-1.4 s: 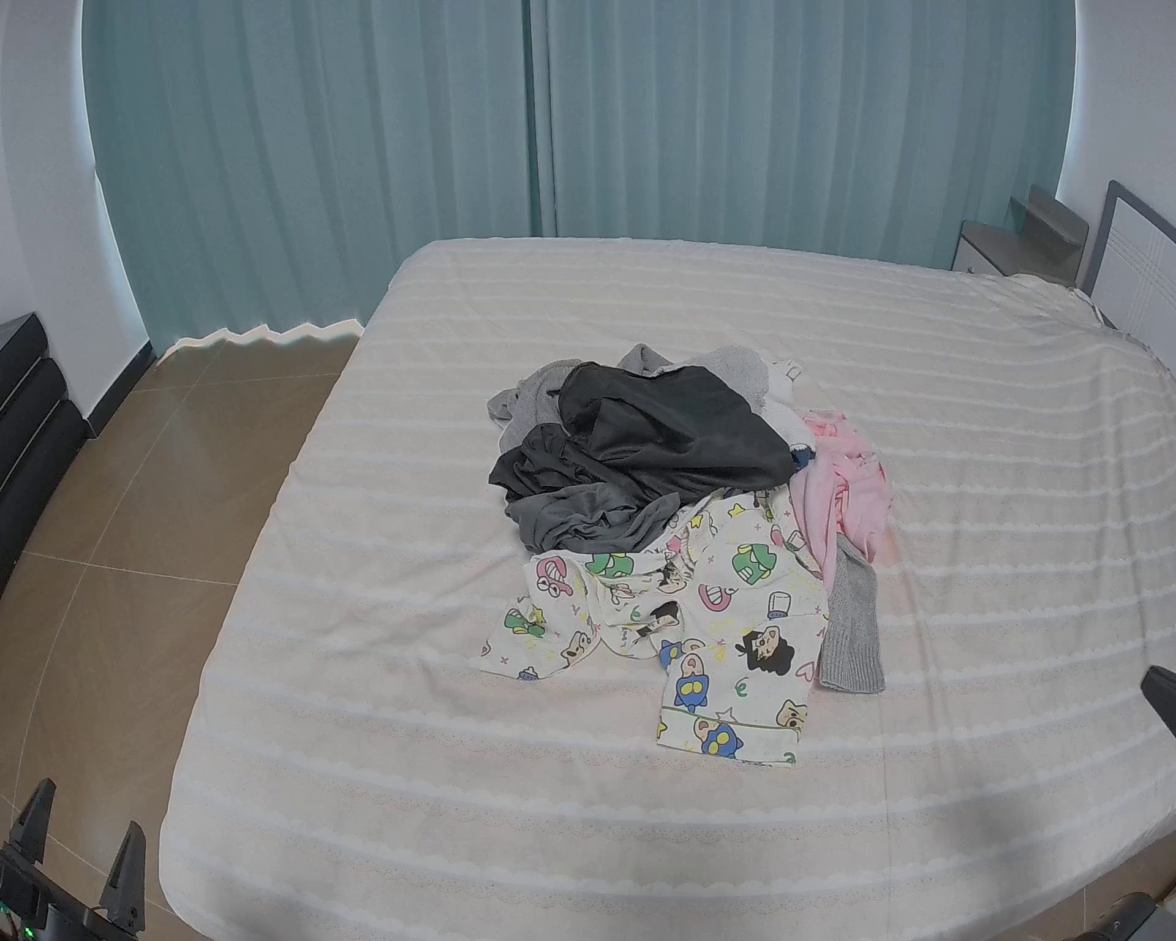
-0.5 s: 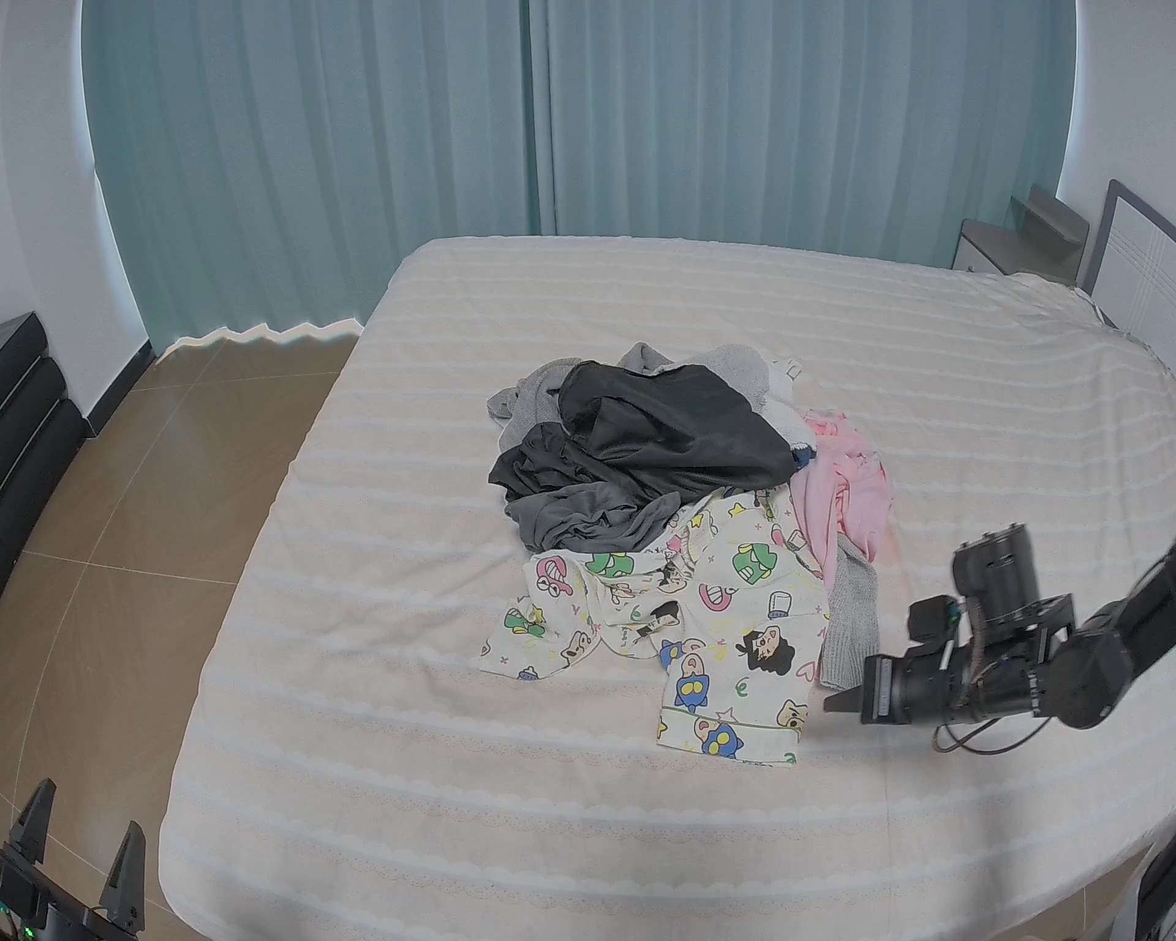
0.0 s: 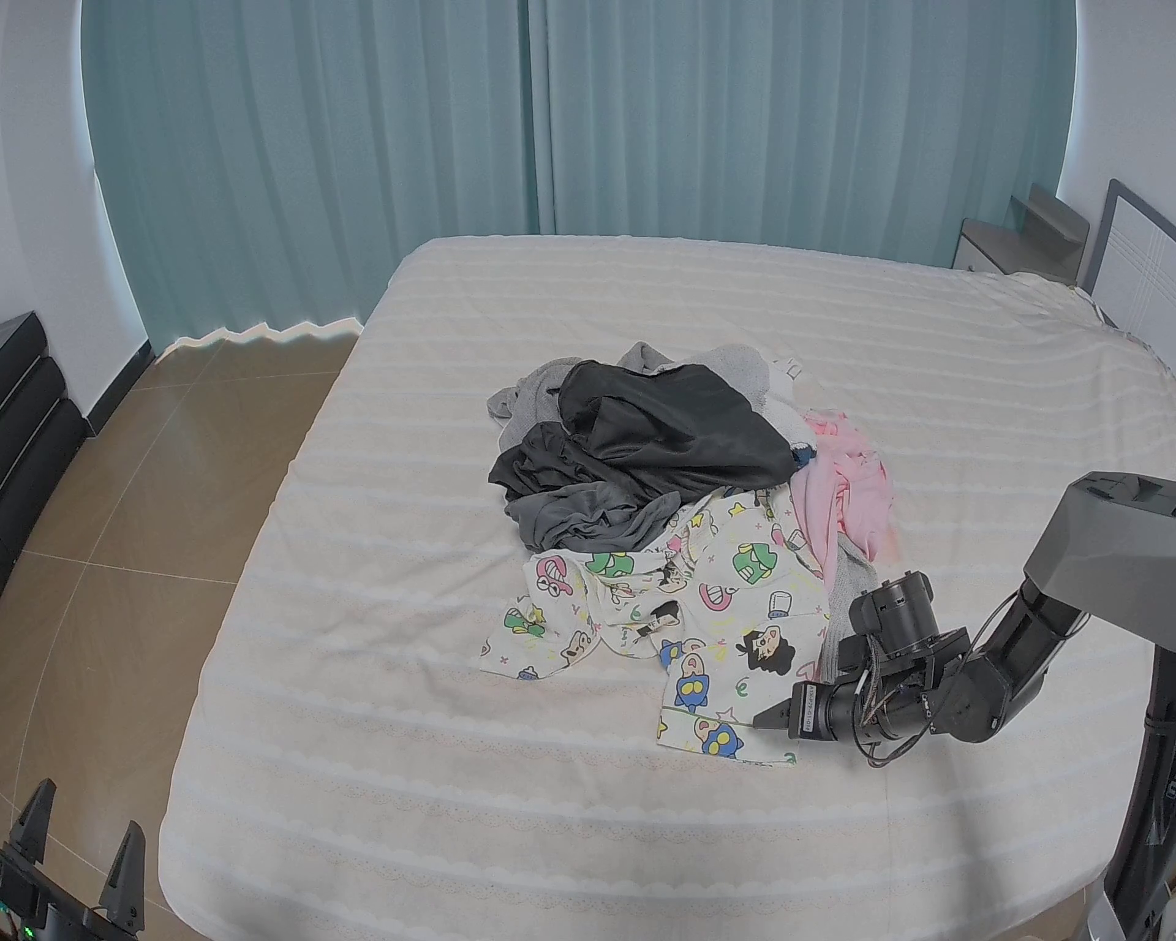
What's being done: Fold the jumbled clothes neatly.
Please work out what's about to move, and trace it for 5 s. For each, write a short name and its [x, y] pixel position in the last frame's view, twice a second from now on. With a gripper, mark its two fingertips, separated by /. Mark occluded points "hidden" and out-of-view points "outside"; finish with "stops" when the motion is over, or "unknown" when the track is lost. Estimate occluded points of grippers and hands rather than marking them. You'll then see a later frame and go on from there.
white cartoon-print pajama shirt: [687, 612] [687, 612] [687, 612] [688, 613] [691, 619] [701, 627] [710, 631] [723, 634] [733, 636] [739, 636] [744, 636]
robot's left gripper: [51, 788]/[131, 830] [51, 788]/[131, 830] [51, 789]/[131, 830] [51, 789]/[131, 830] [51, 789]/[131, 830] [51, 784]/[133, 833] [83, 742]/[159, 840] [247, 765]/[323, 871] [374, 740]/[441, 833] [468, 707]/[542, 781] [518, 679]/[597, 732]
robot's right gripper: [754, 711]/[800, 718] [740, 692]/[811, 704] [726, 674]/[797, 688] [729, 681]/[760, 685] [756, 710]/[760, 710] [779, 732]/[783, 732] [791, 693]/[795, 693] [803, 578]/[806, 578] [817, 504]/[819, 504] [812, 508]/[813, 508] [816, 492]/[816, 492]

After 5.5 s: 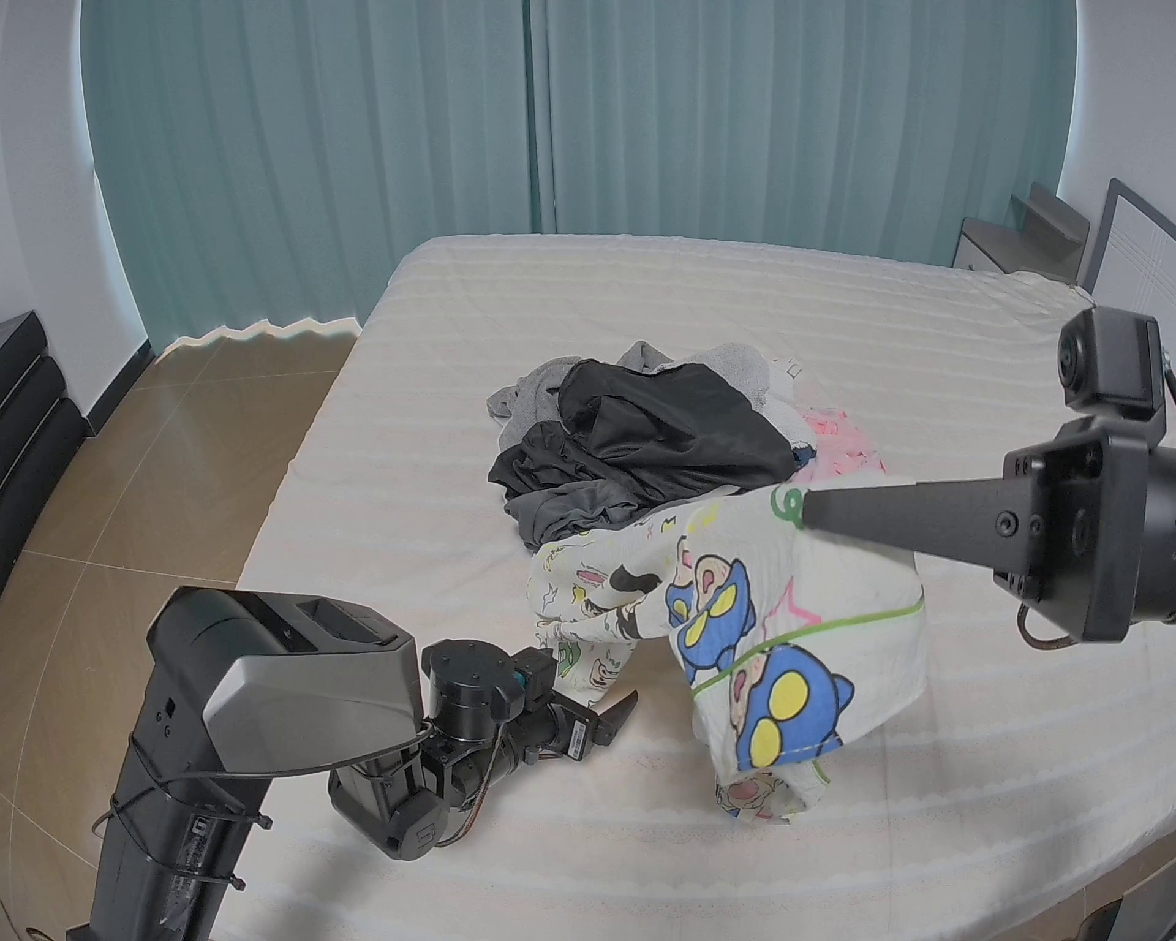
white cartoon-print pajama shirt: [744, 625] [748, 625] [761, 619] [768, 594] [707, 529] [695, 423] [698, 423] [693, 435] [689, 447] [684, 459] [687, 469]
robot's left gripper: [547, 648]/[627, 687] [544, 618]/[611, 643] [543, 641]/[547, 642] [426, 487]/[431, 488] [325, 291]/[330, 291] [214, 143]/[219, 141] [179, 159]/[183, 157] [160, 175]/[165, 173] [137, 192]/[141, 190] stops
robot's right gripper: [819, 474]/[819, 475] [825, 472]/[825, 473] [861, 457]/[862, 458] [946, 424]/[947, 426] [1034, 342]/[1034, 345] [1137, 193]/[1135, 197] [1175, 206]/[1172, 210] outside outside outside outside

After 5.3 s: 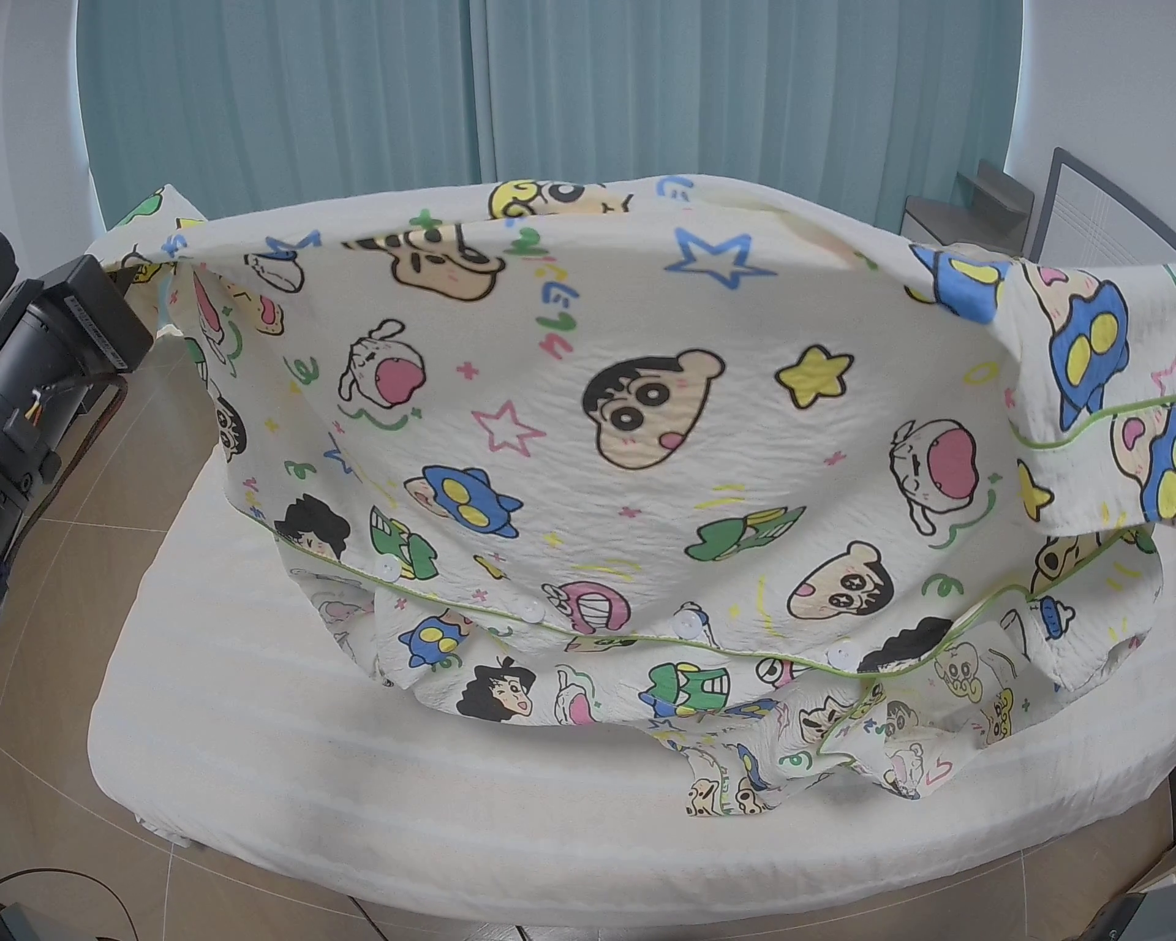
white cartoon-print pajama shirt: [689, 474] [685, 478] [687, 476] [688, 475] [691, 473] [696, 469] [693, 500] [692, 561] [710, 631] [728, 662] [725, 651]
robot's left gripper: [146, 197]/[150, 195] [147, 198]/[151, 196] [148, 198]/[152, 196] [147, 199]/[151, 196] [150, 207]/[154, 205] [150, 210]/[154, 208] [150, 265]/[155, 263] [128, 312]/[132, 311] [165, 443]/[170, 444] [243, 536]/[248, 537] [311, 513]/[316, 514]
robot's right gripper: outside outside outside outside outside outside outside outside outside [1123, 437]/[1121, 438] [1052, 411]/[1051, 413]

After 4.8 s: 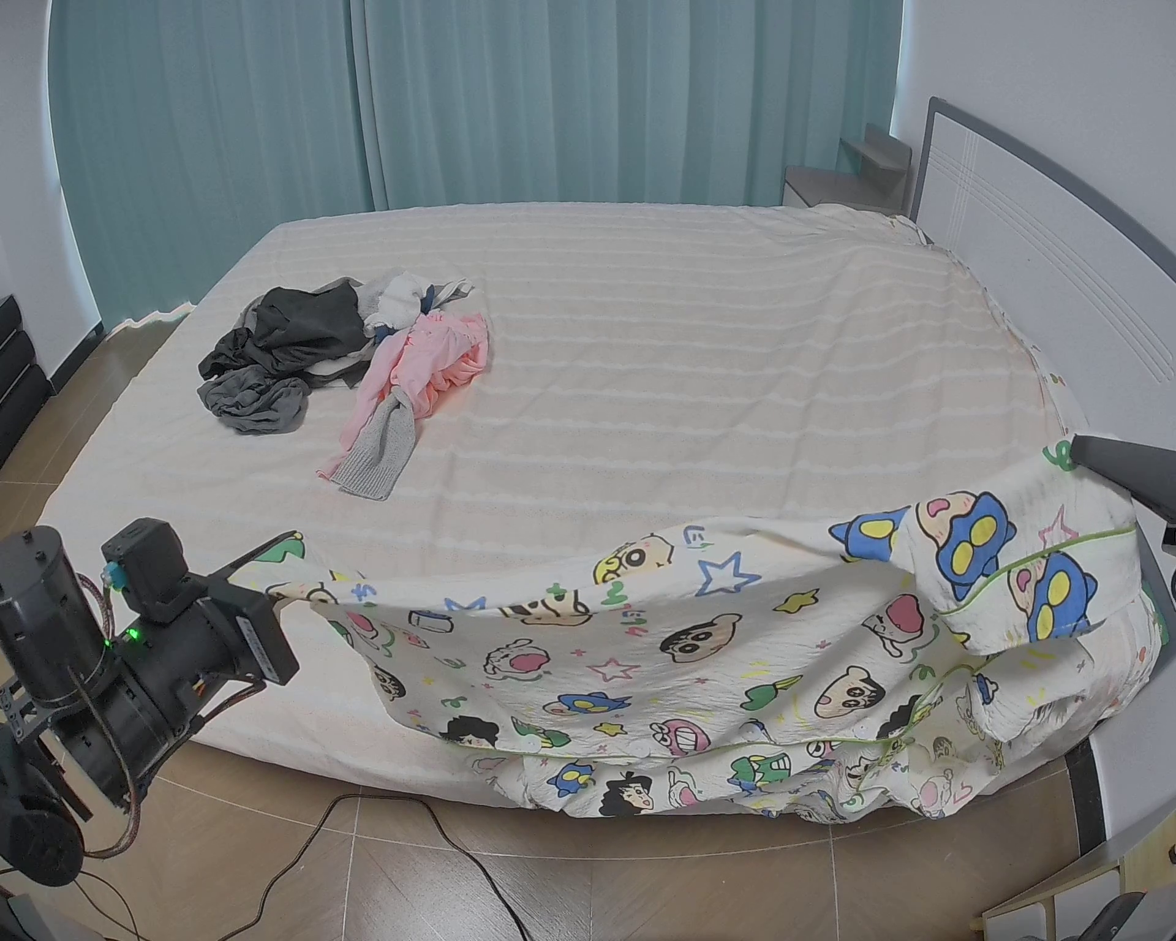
white cartoon-print pajama shirt: [735, 662] [709, 635] [701, 633] [702, 658] [699, 680] [696, 688] stops
robot's left gripper: [286, 540]/[291, 540] [337, 488]/[341, 488] [366, 447]/[370, 447] [423, 470]/[427, 470] [449, 486]/[453, 486] [459, 502]/[466, 502] [414, 497]/[489, 491] [392, 485]/[467, 478] [365, 485]/[440, 475] [332, 533]/[410, 515] [286, 556]/[365, 521]
robot's right gripper: [1081, 425]/[1080, 426] [1004, 372]/[1004, 374] [955, 346]/[957, 348] [901, 367]/[903, 369] [865, 431]/[868, 432] [837, 469]/[839, 470] [816, 470]/[863, 493] [846, 456]/[890, 490] [875, 432]/[918, 471] [866, 467]/[911, 514] [792, 524]/[847, 575]

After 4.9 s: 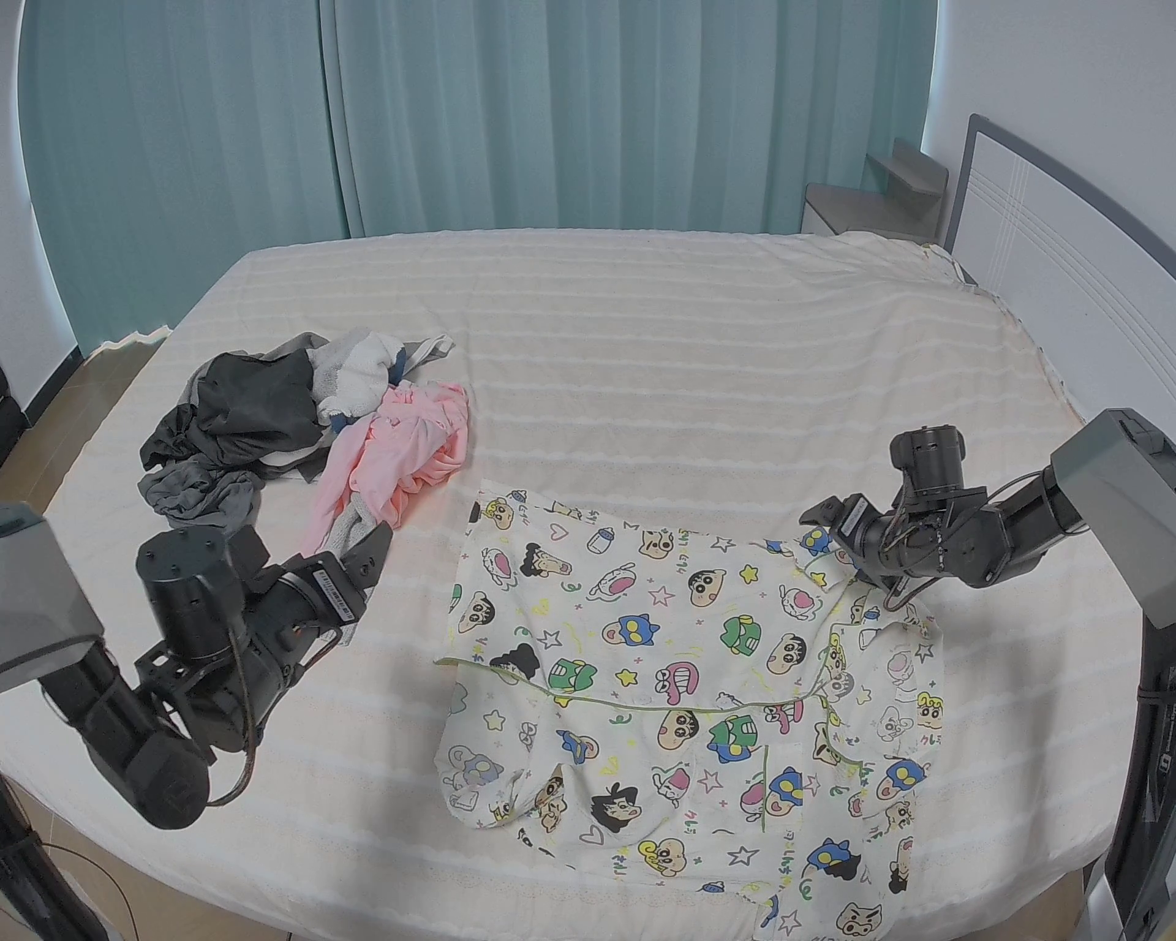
robot's left gripper: [296, 558]/[376, 526] [272, 550]/[350, 514] [270, 551]/[348, 515] [269, 560]/[346, 524] [271, 565]/[348, 530] [271, 567]/[349, 532] [271, 570]/[349, 535] [265, 567]/[341, 532] [264, 561]/[340, 525] [319, 614]/[395, 593] [413, 699]/[497, 710]
robot's right gripper: [803, 511]/[856, 563] [780, 534]/[835, 583] [765, 475]/[818, 525] [751, 437]/[807, 482] [756, 454]/[813, 498] [759, 483]/[815, 526] [763, 489]/[818, 527] [759, 456]/[815, 495] [782, 390]/[841, 434] [797, 343]/[861, 388] [856, 476]/[926, 507]

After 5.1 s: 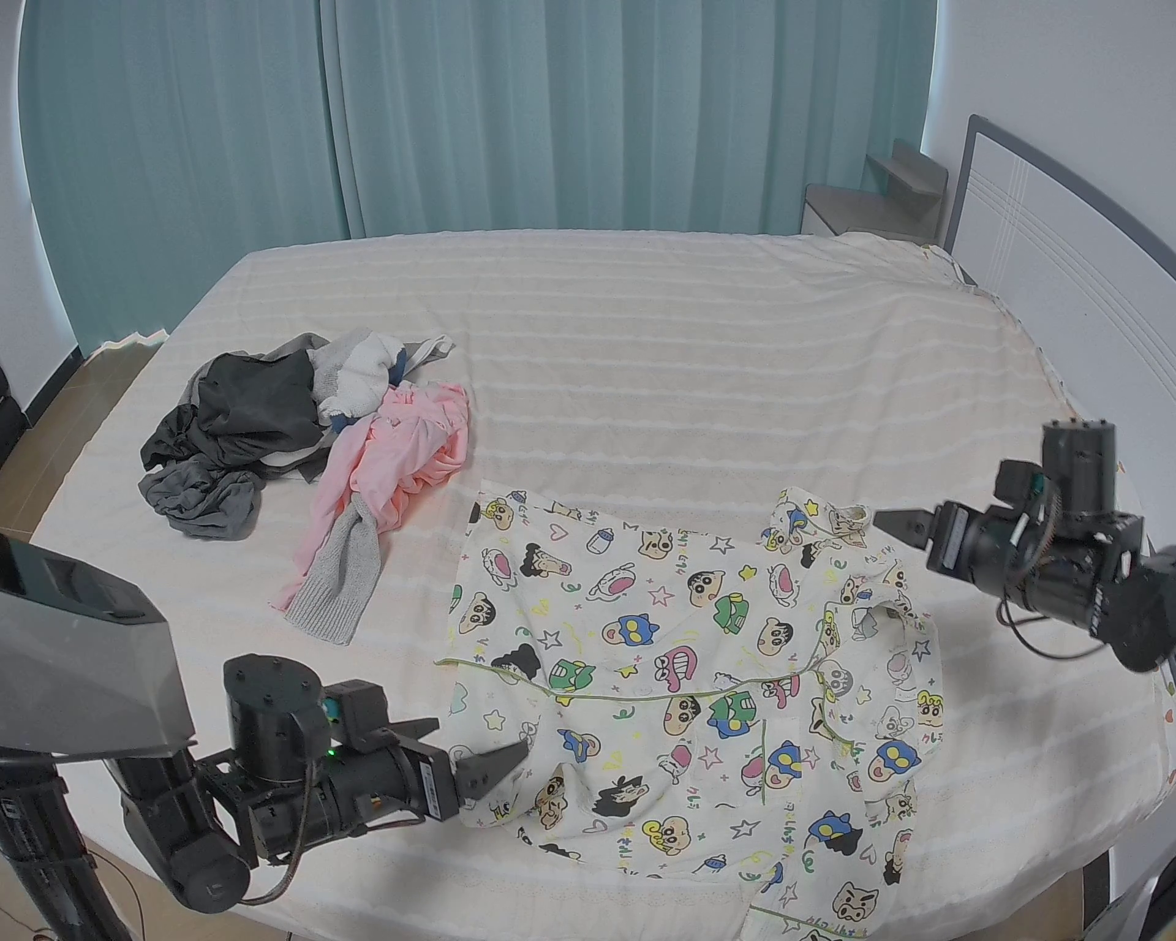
robot's left gripper: [433, 719]/[517, 740] [472, 790]/[543, 851] [433, 758]/[510, 814] [454, 728]/[534, 785] [453, 743]/[525, 799] [485, 779]/[489, 781] [448, 746]/[452, 749] [447, 756]/[451, 758] [443, 750]/[516, 808] [453, 770]/[521, 825] [468, 790]/[471, 793]
robot's right gripper: [878, 507]/[948, 532] [987, 609]/[1051, 604] [1000, 617]/[1061, 610] [995, 625]/[1056, 616] [991, 632]/[1053, 622] [990, 633]/[1051, 623] [989, 634]/[1051, 625] [987, 637]/[1049, 627] stops

